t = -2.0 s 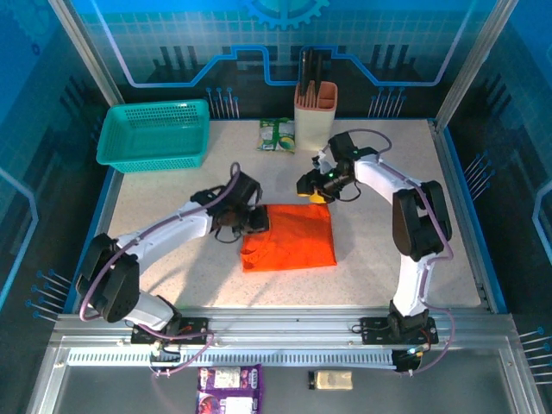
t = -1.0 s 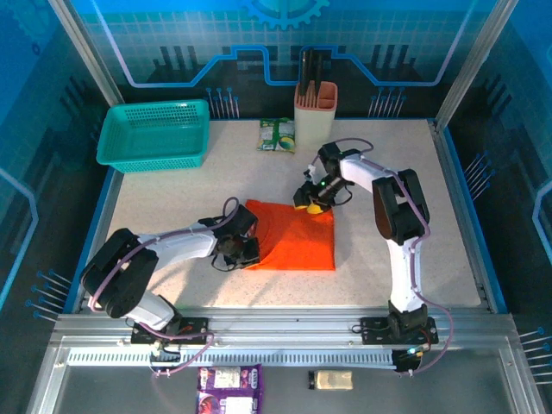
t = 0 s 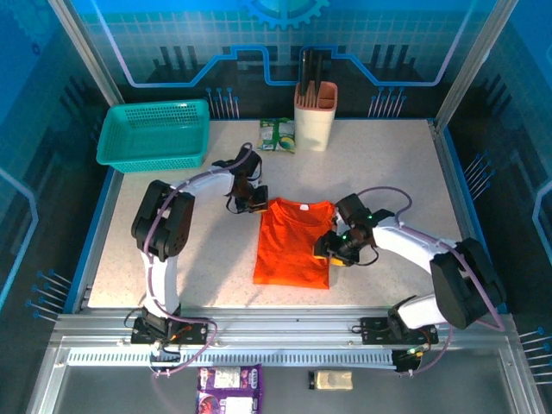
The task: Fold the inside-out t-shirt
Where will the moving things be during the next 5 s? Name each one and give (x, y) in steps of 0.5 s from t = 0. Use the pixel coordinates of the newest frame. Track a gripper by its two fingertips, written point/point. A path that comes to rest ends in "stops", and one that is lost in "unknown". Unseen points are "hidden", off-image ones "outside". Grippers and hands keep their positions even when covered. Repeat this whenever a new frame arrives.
orange t-shirt: (295, 244) (295, 244) (295, 244) (295, 243) (295, 243) (294, 243) (294, 243) (294, 242) (297, 211) (300, 180) (299, 220)
robot's left gripper: (264, 210)/(264, 210) (255, 213)/(262, 211) (259, 220)/(266, 219) (264, 219)/(265, 219) (264, 219)/(265, 219) (264, 219)/(265, 219) (264, 219)/(264, 219) (261, 219)/(262, 219) (264, 201)/(264, 201) (266, 154)/(266, 154) (259, 231)/(260, 231)
robot's right gripper: (317, 256)/(331, 261) (322, 223)/(336, 229) (321, 222)/(334, 228) (324, 222)/(338, 227) (322, 220)/(334, 225) (324, 221)/(333, 225) (319, 222)/(330, 225) (322, 221)/(323, 221) (321, 194)/(322, 194) (330, 157)/(330, 157) (329, 232)/(330, 232)

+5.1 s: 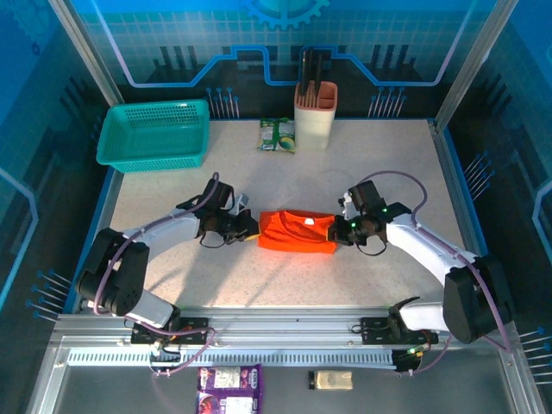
orange t-shirt: (298, 231) (301, 204) (303, 154) (301, 203) (300, 214) (301, 206) (301, 197) stops
robot's left gripper: (260, 233)/(260, 233) (269, 192)/(269, 192) (273, 143)/(273, 143) (264, 219)/(265, 219) (268, 215)/(268, 215) (264, 218)/(265, 218) (266, 194)/(269, 193) (261, 174)/(269, 172) (287, 181)/(292, 181) (282, 177)/(290, 177) (281, 199)/(284, 199)
robot's right gripper: (329, 238)/(330, 238) (330, 197)/(330, 197) (330, 150)/(331, 150) (330, 224)/(331, 224) (332, 217)/(333, 217) (331, 214)/(332, 214) (326, 195)/(333, 197) (332, 184)/(344, 187) (311, 196)/(319, 201) (316, 188)/(325, 193) (333, 187)/(343, 190)

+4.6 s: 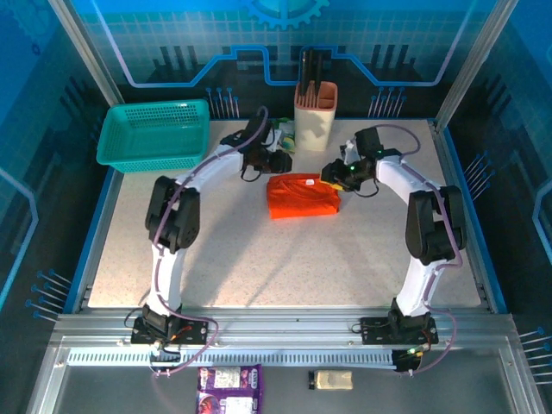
orange t-shirt: (303, 196) (303, 196) (303, 196) (316, 193) (364, 180) (393, 171) (401, 169) stops
robot's left gripper: (281, 168)/(289, 168) (279, 207)/(282, 207) (279, 205)/(281, 205) (271, 199)/(277, 199) (241, 198)/(249, 197) (219, 211)/(227, 209) (207, 211)/(216, 208) (183, 211)/(209, 203) (164, 209)/(193, 201) (177, 194)/(206, 192) (181, 194)/(209, 193)
robot's right gripper: (321, 181)/(330, 185) (333, 189)/(343, 191) (326, 193)/(335, 196) (338, 193)/(339, 193) (392, 178)/(393, 178) (418, 170)/(419, 170) (426, 169)/(427, 169) (426, 167)/(443, 165) (386, 183)/(417, 185) (360, 193)/(389, 191) (359, 193)/(388, 191)

